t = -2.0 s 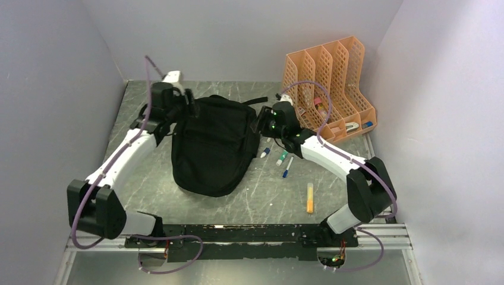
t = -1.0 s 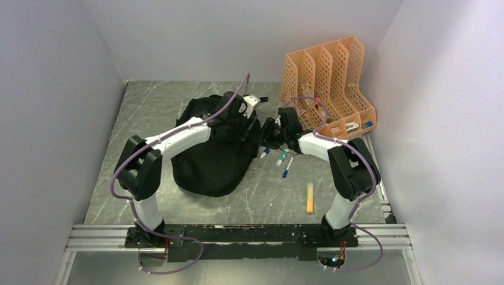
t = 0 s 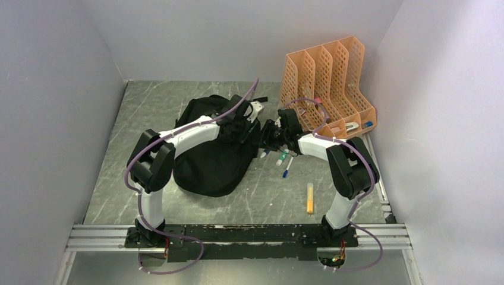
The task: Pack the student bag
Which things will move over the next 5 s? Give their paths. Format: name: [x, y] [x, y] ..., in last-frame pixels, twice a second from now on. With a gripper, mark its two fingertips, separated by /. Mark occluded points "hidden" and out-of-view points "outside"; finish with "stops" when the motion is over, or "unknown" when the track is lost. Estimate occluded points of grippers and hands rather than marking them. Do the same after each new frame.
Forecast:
robot's left gripper: [241, 133]/[248, 138] [244, 137]/[244, 137] [239, 130]/[239, 130] [236, 130]/[236, 130] [236, 130]/[236, 130] [236, 131]/[236, 131] [217, 125]/[217, 125] [185, 118]/[185, 118] [180, 120]/[181, 120] [177, 113]/[188, 111] [195, 143]/[210, 136]
robot's right gripper: [253, 142]/[260, 145] [253, 142]/[259, 145] [253, 142]/[260, 146] [252, 141]/[262, 146] [245, 137]/[258, 142] [245, 143]/[255, 145] [248, 142]/[252, 143] [248, 143]/[252, 143] [246, 142]/[251, 143] [247, 133]/[257, 133] [250, 130]/[260, 131]

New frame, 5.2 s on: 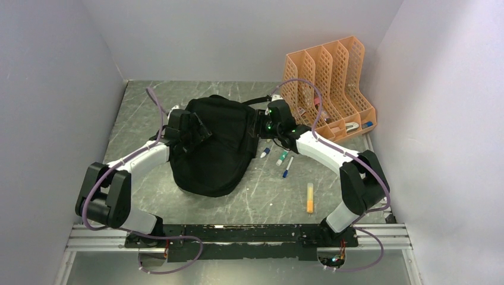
robot's left gripper: [197, 142]/[211, 133] [188, 156]/[200, 148] [168, 153]/[179, 145] [161, 138]/[171, 130] [164, 132]/[176, 124] [184, 143]/[194, 135] [188, 149]/[194, 143] [190, 148]/[192, 146] stops
robot's right gripper: [249, 130]/[259, 131] [237, 127]/[247, 125] [219, 127]/[225, 123] [214, 133]/[220, 127] [201, 148]/[208, 135] [202, 148]/[210, 136] [202, 147]/[211, 135] [205, 141]/[214, 130] [206, 138]/[208, 135] [206, 136]/[212, 130] [203, 136]/[211, 127]

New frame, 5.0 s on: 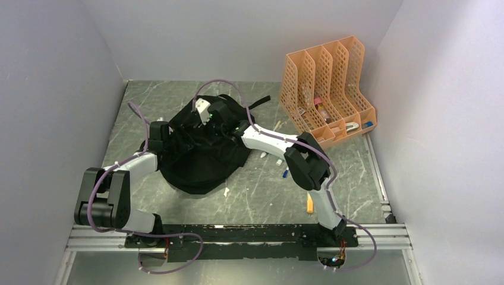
robot's left gripper: [192, 147]/[192, 146] [192, 148]/[192, 148] [192, 148]/[192, 148] [192, 148]/[192, 148] [193, 147]/[194, 147] [193, 141]/[196, 137] [195, 136]/[195, 135] [200, 132]/[200, 132] [203, 142]/[203, 142] [199, 131]/[201, 129] [198, 130]/[202, 127]
robot's right gripper: [203, 137]/[211, 128] [199, 132]/[207, 122] [205, 139]/[210, 128] [208, 132]/[211, 127] [212, 127]/[213, 126] [210, 122]/[210, 122] [210, 122]/[210, 122] [211, 122]/[211, 122] [210, 124]/[211, 124] [210, 125]/[210, 125] [209, 128]/[210, 127]

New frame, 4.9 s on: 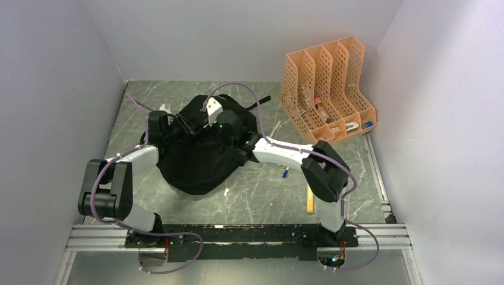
green and white glue stick: hidden hidden [282, 158] [282, 158] [282, 158] [269, 150] [248, 138] [228, 125] [223, 125] [222, 127] [195, 138]
robot's left gripper: [198, 132]/[202, 129] [199, 126]/[203, 123] [198, 132]/[202, 129] [195, 143]/[200, 139] [193, 144]/[199, 141] [192, 142]/[200, 138] [204, 132]/[218, 128] [215, 127]/[227, 125] [222, 126]/[228, 125] [226, 128]/[227, 128] [197, 138]/[199, 137]
robot's right gripper: [209, 128]/[210, 127] [210, 128]/[217, 123] [265, 122]/[279, 125] [277, 145]/[291, 150] [279, 151]/[290, 155] [283, 150]/[286, 151] [265, 115]/[267, 116] [227, 118]/[229, 118] [222, 117]/[223, 118] [221, 118]/[226, 119] [223, 121]/[231, 117]

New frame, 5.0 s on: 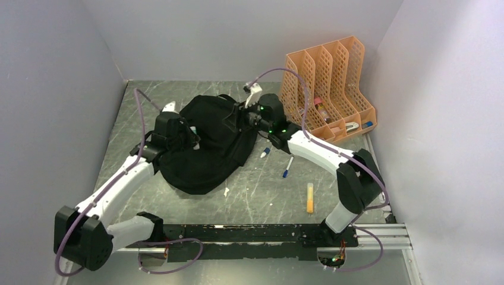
green and white glue stick: [194, 138] hidden hidden hidden hidden [186, 139] [197, 132] [203, 130] hidden hidden hidden
robot's left gripper: [196, 138]/[198, 138] [175, 138]/[178, 136] [175, 139]/[177, 137] [176, 140]/[179, 139] [177, 141]/[179, 140] [185, 139]/[188, 138] [201, 132]/[202, 130] [207, 129]/[208, 128] [205, 130]/[212, 122] [193, 135]/[196, 132] [173, 138]/[179, 135]
robot's right gripper: [223, 121]/[230, 118] [203, 134]/[210, 124] [203, 133]/[209, 123] [200, 137]/[207, 124] [205, 130]/[208, 124] [206, 124]/[207, 124] [205, 118]/[205, 118] [205, 119]/[205, 119] [206, 118]/[206, 118] [203, 119]/[207, 115] [230, 119]/[241, 116]

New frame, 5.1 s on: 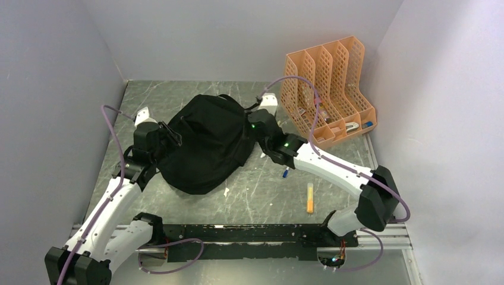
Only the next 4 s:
orange highlighter: [310, 198] [310, 198] [310, 198] [307, 198] [299, 185] [272, 150] [239, 125] [227, 126] [223, 129]
robot's left gripper: [173, 138]/[179, 135] [173, 138]/[180, 135] [177, 138]/[183, 135] [180, 140]/[186, 137] [184, 140]/[190, 137] [209, 129]/[219, 128] [220, 129]/[227, 131] stops
robot's right gripper: [246, 125]/[260, 125] [297, 158]/[315, 168] [304, 177]/[320, 187] [302, 188]/[312, 195] [302, 187]/[307, 189] [276, 137]/[280, 139] [235, 113]/[239, 114] [223, 117]/[227, 118] [219, 120]/[223, 120]

